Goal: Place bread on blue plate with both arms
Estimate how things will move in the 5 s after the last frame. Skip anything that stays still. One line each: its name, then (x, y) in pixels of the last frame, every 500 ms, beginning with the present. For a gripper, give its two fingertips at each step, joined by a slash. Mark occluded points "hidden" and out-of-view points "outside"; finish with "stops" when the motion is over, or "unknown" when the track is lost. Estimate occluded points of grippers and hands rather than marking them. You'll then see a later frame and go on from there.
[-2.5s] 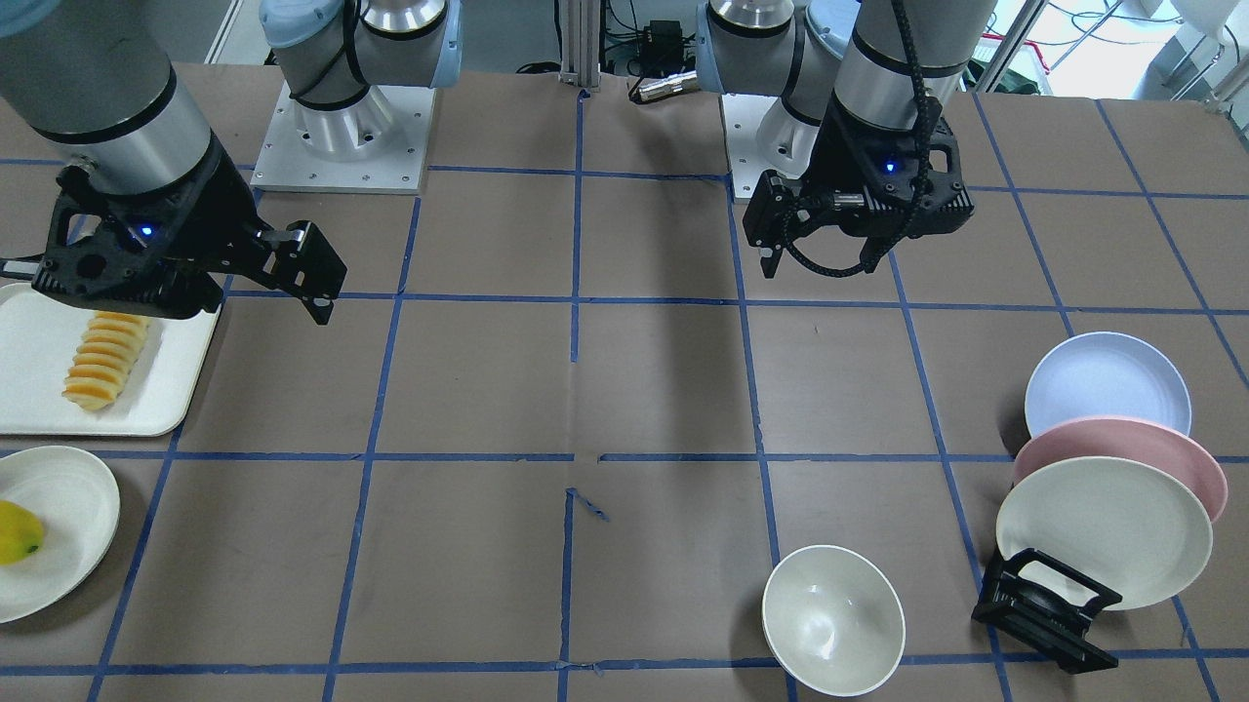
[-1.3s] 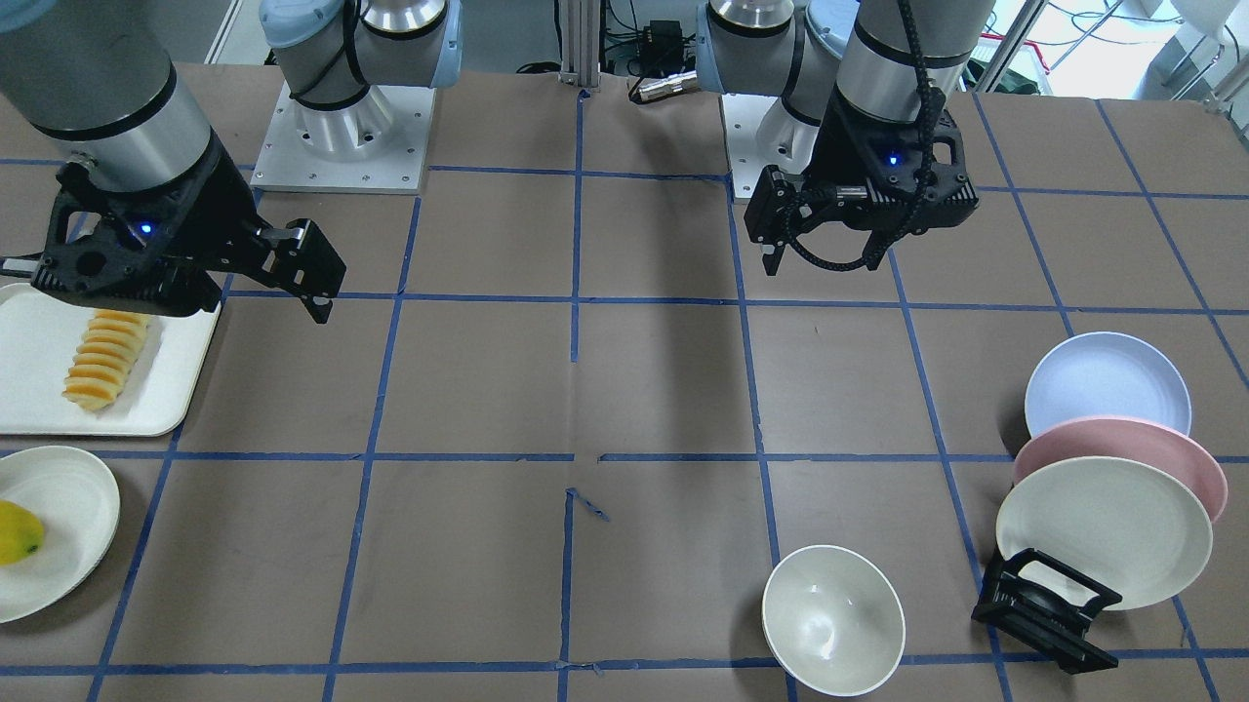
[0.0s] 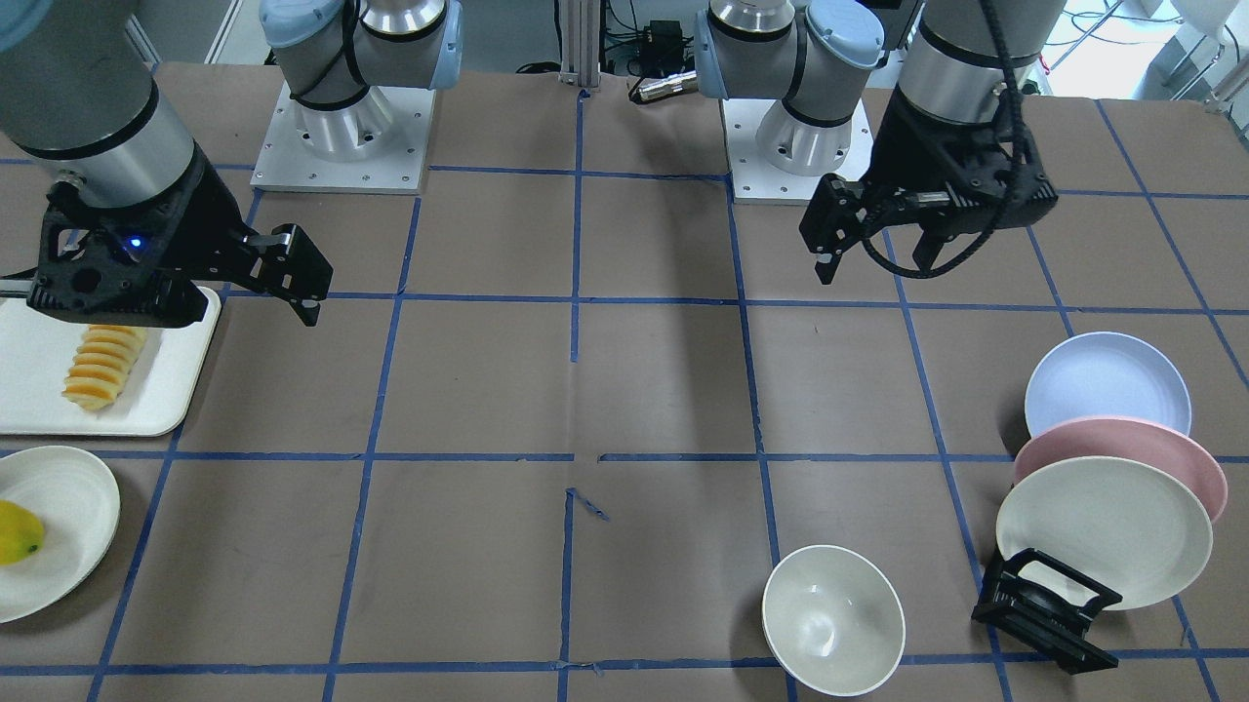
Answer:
ridged yellow bread: (107, 353) (107, 353) (107, 353) (107, 353) (107, 353) (106, 353) (101, 355) (89, 357) (59, 359) (32, 360) (47, 356)
blue plate: (1106, 392) (1106, 392) (1106, 392) (1106, 392) (1106, 392) (1106, 392) (1112, 391) (1126, 368) (1151, 296) (1164, 233) (1004, 303)
robot's left gripper: (945, 269)/(859, 284) (1076, 255)/(1011, 289) (1198, 258)/(1167, 307) (1193, 313)/(1166, 365) (1181, 340)/(1158, 391) (1167, 351)/(1151, 385) (1144, 359)/(1144, 360) (1173, 332)/(1173, 332) outside outside (1081, 251)/(1081, 251)
robot's right gripper: (308, 319)/(205, 315) (200, 322)/(93, 313) (45, 336)/outside (58, 350)/outside (137, 352)/(69, 347) (152, 351)/(84, 350) (132, 356)/(100, 355) (99, 356)/(83, 356) (61, 357)/(45, 357) (44, 360)/(31, 359) (62, 355)/(48, 354)

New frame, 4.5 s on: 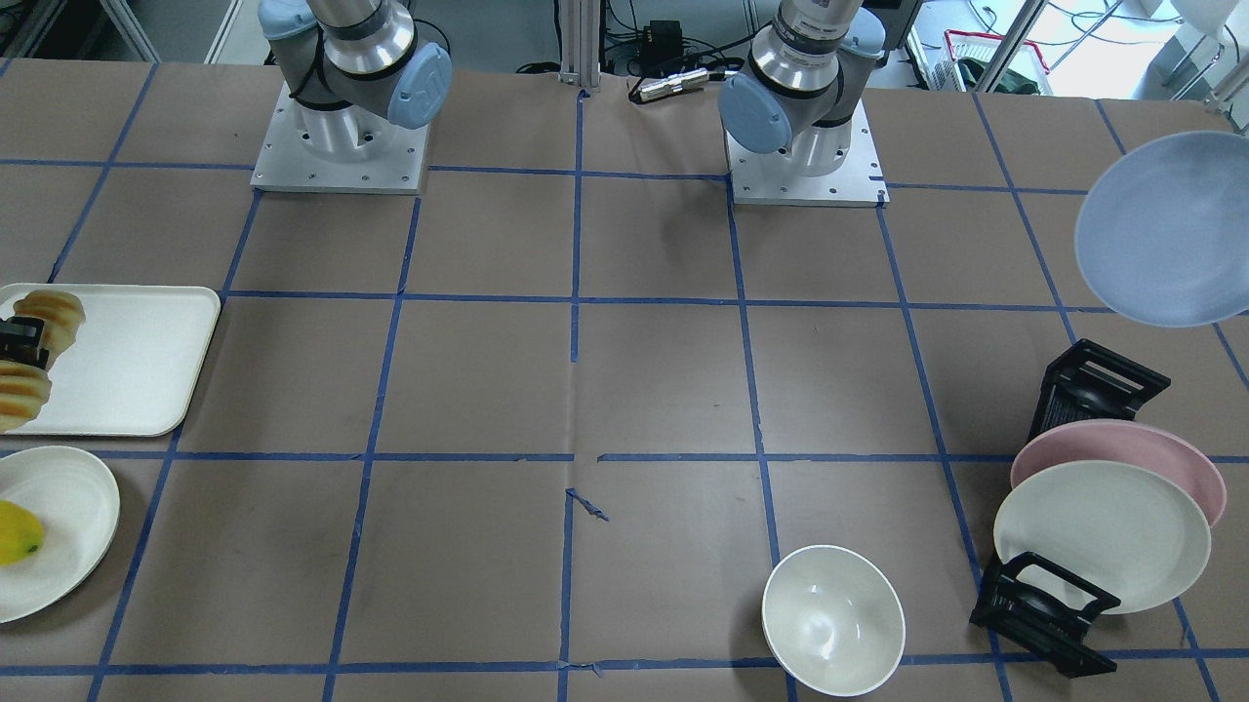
ridged yellow bread: (31, 361) (46, 356) (72, 354) (118, 358) (249, 375) (372, 402) (466, 428) (526, 448) (554, 456) (546, 451) (544, 450)
blue plate: (1175, 228) (1015, 298) (838, 374) (624, 462) (576, 460) stops
robot's left gripper: outside (1099, 241)/(1099, 241) (859, 393)/(859, 393) (677, 422)/(677, 422) (636, 414)/(636, 414) (658, 418)/(631, 430) (716, 339)/(676, 354) (783, 279)/(734, 286) (859, 290)/(778, 292) (869, 283)/(774, 282) (871, 278)/(775, 276)
robot's right gripper: (44, 360)/(32, 359) (59, 356)/(46, 355) (82, 351)/(69, 351) (140, 359)/(127, 359) (262, 376)/(250, 376) (368, 392)/(356, 393) (504, 427)/(493, 427) (564, 438)/(552, 438) (578, 438)/(534, 438) (448, 425)/(362, 429) (257, 387)/(156, 387)

